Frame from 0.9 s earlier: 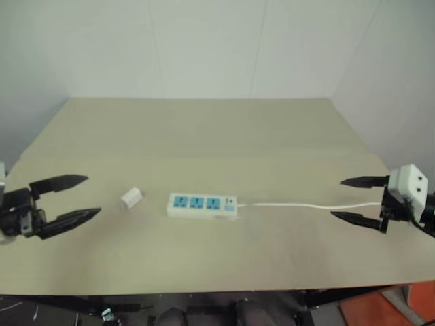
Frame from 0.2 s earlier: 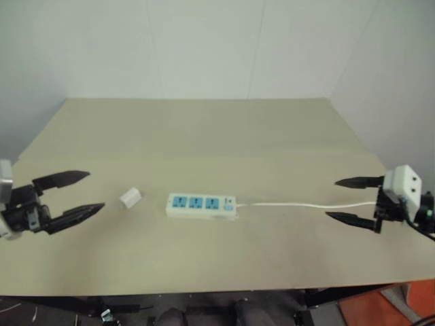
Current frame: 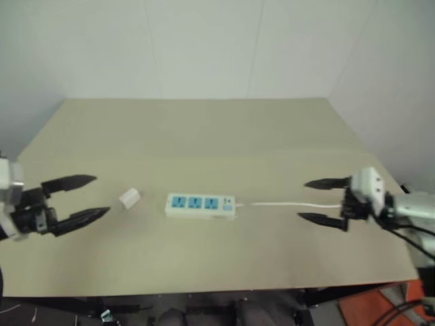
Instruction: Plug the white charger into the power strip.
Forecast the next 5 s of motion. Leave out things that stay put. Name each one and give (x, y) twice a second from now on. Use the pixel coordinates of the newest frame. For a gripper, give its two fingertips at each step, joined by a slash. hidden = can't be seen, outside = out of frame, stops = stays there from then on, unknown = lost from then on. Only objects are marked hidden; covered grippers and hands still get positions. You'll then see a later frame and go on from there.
white charger: (131, 198) (131, 198) (131, 198) (131, 198) (131, 198) (128, 199) (124, 200) (123, 200) (123, 200) (122, 200) (156, 184)
left gripper: (97, 177)/(111, 208) (120, 187)/(126, 219) (124, 197)/(129, 228) (125, 185)/(135, 213) (126, 173)/(140, 199) (126, 164)/(145, 182) (120, 179)/(141, 188) (117, 192)/(143, 200) (119, 195)/(140, 202) (120, 194)/(136, 201) (160, 174)/(167, 180)
right gripper: (304, 185)/(297, 214) (235, 191)/(231, 216) (225, 194)/(220, 217) (226, 196)/(221, 219) (227, 197)/(221, 220) (225, 197)/(219, 220) stops

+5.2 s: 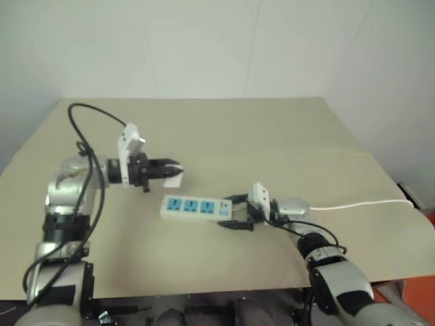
white charger: (173, 176) (190, 195) (201, 207) (205, 209) (207, 210) (206, 211) (204, 213) (204, 215) (204, 216) (207, 216) (212, 215)
white power strip with blue sockets: (196, 209) (194, 216) (193, 218) (193, 219) (193, 219) (193, 219) (193, 219) (192, 221) (192, 221) (196, 221) (201, 219)
left gripper: (180, 164)/(184, 170) (199, 182)/(199, 191) (211, 196)/(209, 206) (214, 199)/(213, 208) (217, 200)/(216, 210) (215, 201)/(214, 211) (212, 203)/(212, 213) (211, 205)/(211, 216) (207, 198)/(206, 219) (171, 197)/(172, 225) (115, 206)/(122, 235)
right gripper: (222, 199)/(217, 223) (221, 204)/(216, 228) (220, 205)/(216, 231) (220, 205)/(216, 231) (220, 205)/(216, 231) (220, 205)/(216, 231) (219, 206)/(215, 231) (219, 208)/(215, 233) (220, 209)/(215, 234) (244, 205)/(241, 231) (285, 198)/(284, 228)

